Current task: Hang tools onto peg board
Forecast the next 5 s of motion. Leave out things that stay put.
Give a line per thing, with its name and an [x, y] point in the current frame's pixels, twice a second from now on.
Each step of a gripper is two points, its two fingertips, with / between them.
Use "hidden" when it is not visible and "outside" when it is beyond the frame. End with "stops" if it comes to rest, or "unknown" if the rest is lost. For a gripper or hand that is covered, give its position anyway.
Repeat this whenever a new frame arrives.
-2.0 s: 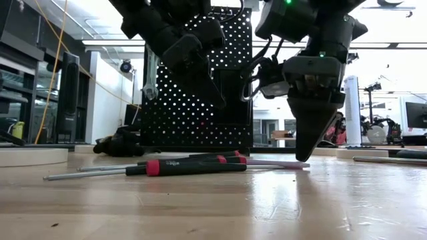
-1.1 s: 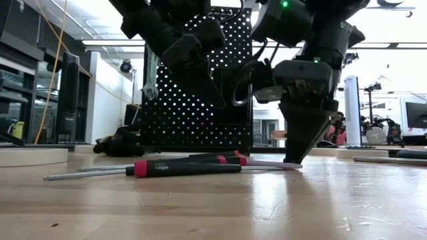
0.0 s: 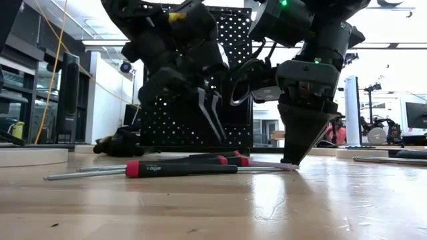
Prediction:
black screwdriver with red cap: [204, 169] [189, 183] [179, 210] [402, 221] stops
black screwdriver with red cap: [141, 170] [141, 174] [135, 181] [72, 209] hidden hidden hidden hidden hidden [156, 182] [161, 170]
black screwdriver with red cap: [163, 165] [169, 170] [167, 177] [112, 193] [8, 192] [5, 186] [3, 180] [1, 178] [9, 178] [127, 178] [159, 167]
small black screwdriver with red cap: [175, 161] [175, 161] [173, 162] [161, 164] [137, 167] [128, 169] [119, 170] [117, 171] [117, 171] [123, 169] hidden
robot's left gripper: [226, 124]/[222, 124] [226, 148]/[222, 149] [217, 143]/[214, 143] [208, 116]/[208, 116] [210, 57]/[210, 57] [162, 36]/[162, 36] outside outside outside [95, 169]/[95, 169] [158, 155]/[158, 155]
robot's right gripper: [301, 185]/[301, 185] [301, 185]/[301, 185] [297, 152]/[297, 152] [357, 156]/[357, 156] outside outside outside outside outside outside outside

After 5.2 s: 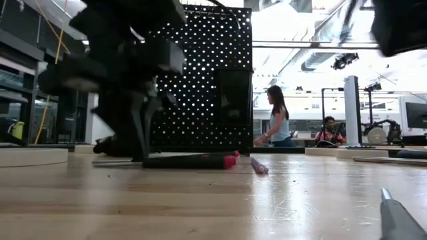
pink pen: [259, 166] [259, 166] [259, 166] [259, 166] [260, 166] [272, 165] [308, 165] [340, 167] stops
black screwdriver with red cap: [164, 163] [159, 160] [153, 159] [155, 159] [158, 160] [161, 161] [163, 163] [159, 166] [146, 170] [115, 177] [79, 183]
black screwdriver with red cap: [163, 161] [157, 159] [152, 157] [154, 158] [157, 159] [160, 160] [163, 161] [163, 163] [155, 167] [133, 174] [95, 181]
small black screwdriver with red cap: hidden hidden hidden hidden hidden hidden hidden [152, 160] [139, 163] [121, 166] [108, 168]
robot's left gripper: [147, 140]/[147, 140] [173, 67]/[173, 67] [165, 45]/[165, 45] [169, 47]/[169, 47] [171, 45]/[171, 45] [177, 32]/[177, 32] [194, 10]/[194, 10] [199, 12]/[199, 12] [198, 15]/[198, 15] [116, 44]/[116, 44] [115, 84]/[115, 84]
robot's right gripper: outside [251, 130]/[251, 130] [244, 126]/[263, 136] [248, 151]/[271, 160] [247, 178]/[271, 181] [267, 184]/[276, 183] [295, 176]/[295, 176] [307, 138]/[307, 138] [374, 132]/[374, 132] outside [406, 91]/[406, 91]

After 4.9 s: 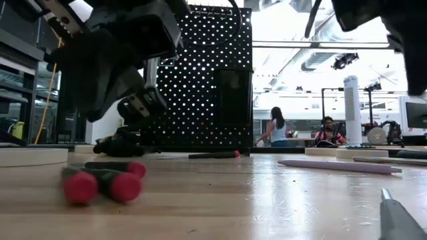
pink pen: [340, 167] [340, 167] [340, 167] [341, 166] [328, 167] [327, 167] [327, 167] [327, 167] [326, 167] [322, 168] [316, 168]
black screwdriver with red cap: [104, 181] [60, 179] [16, 177] [3, 175] stops
robot's left gripper: [97, 86]/[97, 86] [229, 74]/[229, 74] [267, 94]/[267, 94] [278, 93]/[278, 93] [287, 86]/[287, 86] [274, 102]/[272, 102] [274, 106]/[269, 105] [286, 145]/[283, 148] [276, 162]/[272, 166] [263, 183]/[263, 183] [257, 175]/[257, 175]
robot's right gripper: [419, 98]/[419, 98] [416, 141]/[416, 141] [384, 157]/[384, 157] [391, 169]/[391, 169] [402, 190]/[402, 190] [405, 194]/[405, 194] [408, 195]/[408, 195] [408, 196]/[408, 196] [410, 196]/[410, 196] [390, 184]/[390, 184] [356, 130]/[359, 132]

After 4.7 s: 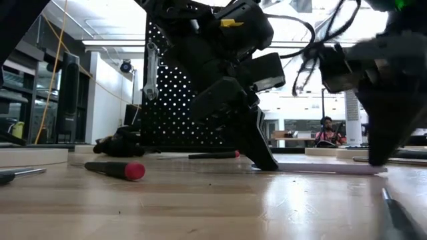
pink pen: [319, 168] [314, 168] [301, 166] [294, 166] [296, 166] [296, 167] [296, 167] [296, 167] [296, 167] [294, 154] [294, 150]
robot's left gripper: [260, 179]/[260, 179] [257, 175]/[257, 175] [258, 142]/[258, 142] [253, 144]/[253, 144] [255, 142]/[255, 142] [257, 141]/[255, 141] [256, 141]/[255, 141] [257, 141]/[255, 140] [257, 141]/[255, 140] [257, 141]/[255, 140] [251, 143]/[248, 143]
robot's right gripper: [375, 165]/[375, 166] [357, 120]/[359, 125] [374, 121]/[373, 126] [369, 135]/[369, 136] [355, 145]/[355, 145] [358, 159]/[358, 159] [360, 163]/[360, 163] [349, 159]/[349, 159] [348, 159]/[348, 159] [352, 172]/[352, 172] [352, 176]/[352, 176]

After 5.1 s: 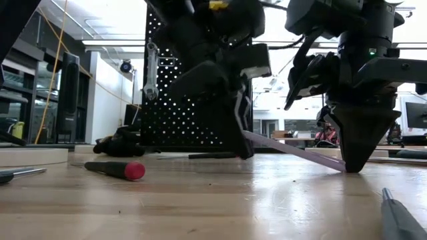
pink pen: [294, 150] [294, 150] [294, 150] [294, 150] [278, 154] [252, 117] [225, 67] hidden hidden hidden [252, 20]
robot's left gripper: [253, 138]/[250, 138] [269, 124]/[267, 122] [264, 132]/[264, 131] [265, 136]/[265, 136] [249, 143]/[249, 143] [226, 124]/[226, 124] [215, 42]/[215, 42] outside outside outside [186, 36]/[188, 24]
robot's right gripper: [352, 176]/[352, 176] [352, 176]/[352, 176] [351, 176]/[351, 176] [351, 176]/[351, 176] [337, 159]/[337, 159] [329, 97]/[329, 97] [296, 21]/[307, 40] outside outside outside [253, 11]/[255, 12]

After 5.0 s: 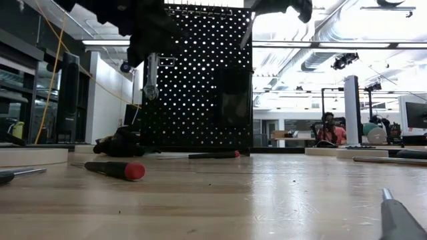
pink pen: [252, 20] [242, 59] hidden hidden hidden hidden hidden hidden hidden hidden hidden
black screwdriver with red cap: hidden hidden hidden hidden hidden hidden hidden [17, 191] [67, 185] [110, 179] [125, 175]
black screwdriver with red cap: [5, 176] [5, 176] [5, 176] [5, 176] [5, 176] [5, 176] [6, 177] [12, 179] [19, 174] [28, 170] [35, 169]
robot's left gripper: [186, 36]/[188, 24] [166, 7]/outside [90, 41]/[76, 24] outside outside outside outside outside outside [40, 135]/outside [72, 157]/[32, 161]
robot's right gripper: [253, 11]/[255, 12] [235, 49]/[239, 50] [225, 33]/[239, 43] [242, 4]/[253, 22] outside/[264, 12] outside/[266, 12] outside/[268, 10] stops

